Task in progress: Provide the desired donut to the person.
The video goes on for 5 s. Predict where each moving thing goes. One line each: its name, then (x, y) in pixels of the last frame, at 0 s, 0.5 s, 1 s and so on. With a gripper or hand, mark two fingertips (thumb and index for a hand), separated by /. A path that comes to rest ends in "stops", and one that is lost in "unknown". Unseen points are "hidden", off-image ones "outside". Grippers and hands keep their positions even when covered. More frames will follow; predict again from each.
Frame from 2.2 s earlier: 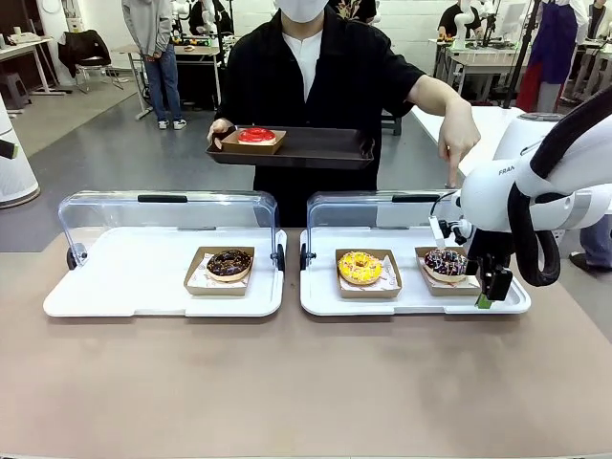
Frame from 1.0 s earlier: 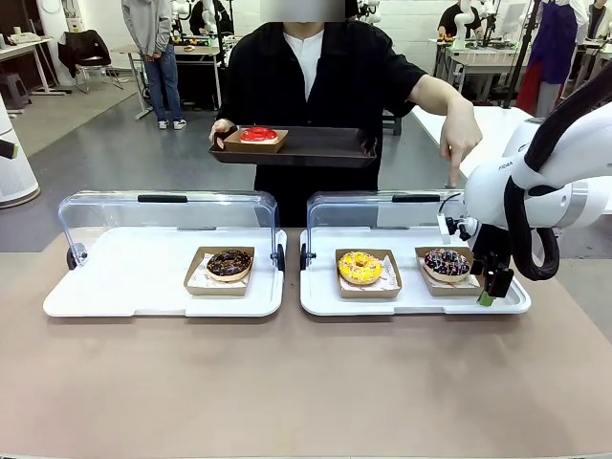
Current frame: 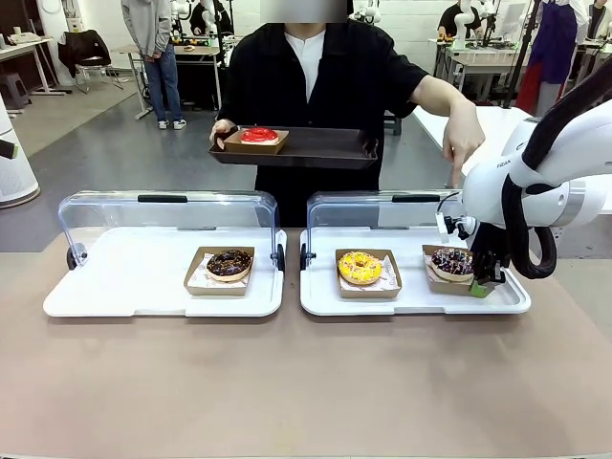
boxed chocolate donut with white and pink sprinkles: (456, 269) (456, 269) (476, 263) (483, 205) (491, 146) (476, 140) (480, 138) (480, 139) (459, 133) (360, 142) (356, 157)
dark serving tray: (294, 146) (295, 146) (295, 145) (298, 148) (300, 151) (303, 155) (301, 176) (306, 183) (307, 182) (305, 178) (306, 176)
boxed red glazed donut: (257, 141) (258, 140) (259, 139) (261, 142) (263, 146) (263, 150) (254, 170) (256, 179) (257, 178) (255, 173) (256, 172)
hand on the left: (227, 130)/(222, 147) (228, 129)/(223, 147) (229, 128)/(224, 146) (229, 132)/(226, 150) (229, 136)/(228, 154) (224, 140)/(225, 159) (208, 156)/(209, 178) (207, 164)/(211, 188) (208, 164)/(211, 187) (206, 160)/(210, 184) (206, 158)/(210, 182)
hand on the right: (447, 159)/(455, 187) (447, 159)/(456, 187) (449, 157)/(458, 184) (413, 146)/(417, 170) (376, 135)/(377, 156) (381, 142)/(383, 160) (389, 166)/(395, 185) (396, 167)/(401, 189) (399, 157)/(402, 187) (398, 156)/(402, 183) (397, 153)/(401, 180)
robot's right gripper: (475, 292)/(475, 293) (476, 290)/(476, 291) (502, 272)/(502, 273) (526, 230)/(527, 231) (518, 150)/(518, 150) (499, 139)/(499, 140) (502, 138)/(503, 138) (502, 138)/(503, 139) (481, 133)/(481, 133) (381, 142)/(381, 143) (372, 161)/(372, 162)

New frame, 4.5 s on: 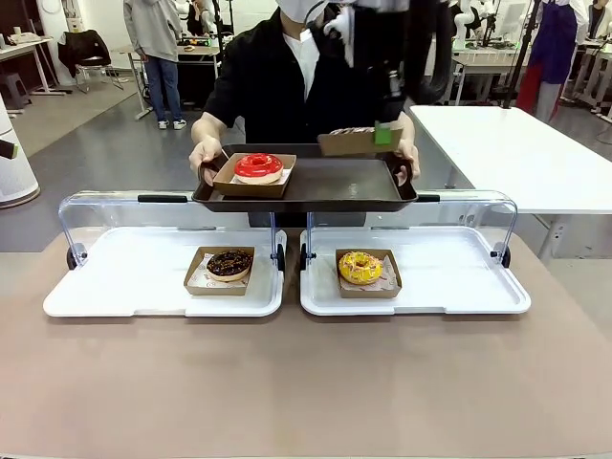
boxed chocolate donut with white and pink sprinkles: (360, 142) (356, 157) (355, 165) (355, 170) (354, 173) (353, 175) (351, 175) (348, 173) (346, 170) (370, 158) (422, 135)
dark serving tray: (305, 178) (306, 176) (306, 176) (305, 176) (304, 176) (304, 178) (301, 178) (299, 176) (297, 174) (323, 164) (383, 145)
boxed red glazed donut: (255, 173) (256, 172) (256, 172) (255, 172) (254, 173) (254, 174) (252, 174) (251, 173) (248, 170) (275, 160) (347, 144)
hand on the left: (206, 160)/(210, 184) (206, 158)/(210, 182) (206, 159)/(211, 182) (205, 160)/(210, 183) (205, 160)/(209, 184) (204, 160)/(209, 185) (203, 160)/(208, 185) (200, 160)/(206, 184) (197, 158)/(203, 182) (225, 148)/(230, 172) (299, 137)/(306, 160)
hand on the right: (398, 156)/(402, 183) (397, 153)/(401, 180) (397, 153)/(401, 179) (396, 152)/(400, 179) (395, 153)/(399, 180) (396, 154)/(398, 182) (395, 154)/(397, 181) (391, 151)/(393, 179) (388, 149)/(391, 176) (396, 140)/(408, 159) (422, 119)/(442, 127)
robot's right gripper: (381, 142)/(381, 143) (372, 161)/(372, 162) (373, 171)/(373, 171) (370, 156)/(373, 175) (367, 153)/(372, 174) (368, 151)/(373, 173) (384, 136)/(393, 157) (516, 64)/(523, 83) (537, 125)/(546, 146) (533, 112)/(551, 128) (551, 113)/(578, 124)

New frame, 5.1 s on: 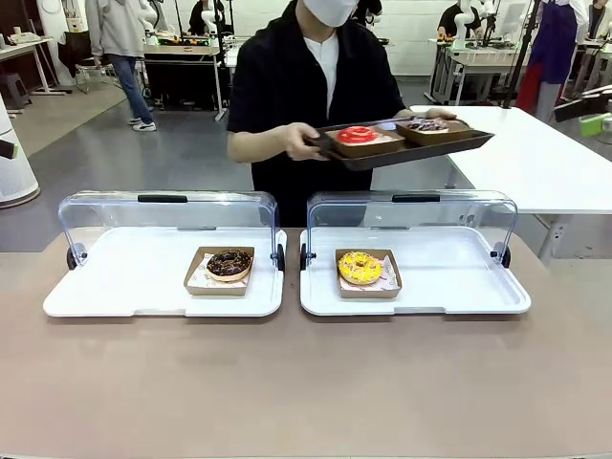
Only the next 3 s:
boxed chocolate donut with white and pink sprinkles: (433, 130) (474, 126) (491, 121) (509, 142) (514, 146) stops
dark serving tray: (397, 141) (455, 137) (489, 136) (515, 155) (523, 159) stops
boxed red glazed donut: (364, 141) (437, 142) (491, 142) (529, 161) (536, 165) stops
hand on the left: (317, 135)/(324, 158) (404, 140)/(406, 155) (477, 144)/(484, 156) (531, 172)/(533, 182) (545, 176)/(553, 187) stops
hand on the right: (428, 115)/(449, 120) (449, 112)/(473, 115) (457, 109)/(477, 109) (469, 130)/(485, 131) (475, 134)/(491, 136) stops
robot's right gripper: (557, 118)/(579, 130) (559, 129)/(574, 142) stops

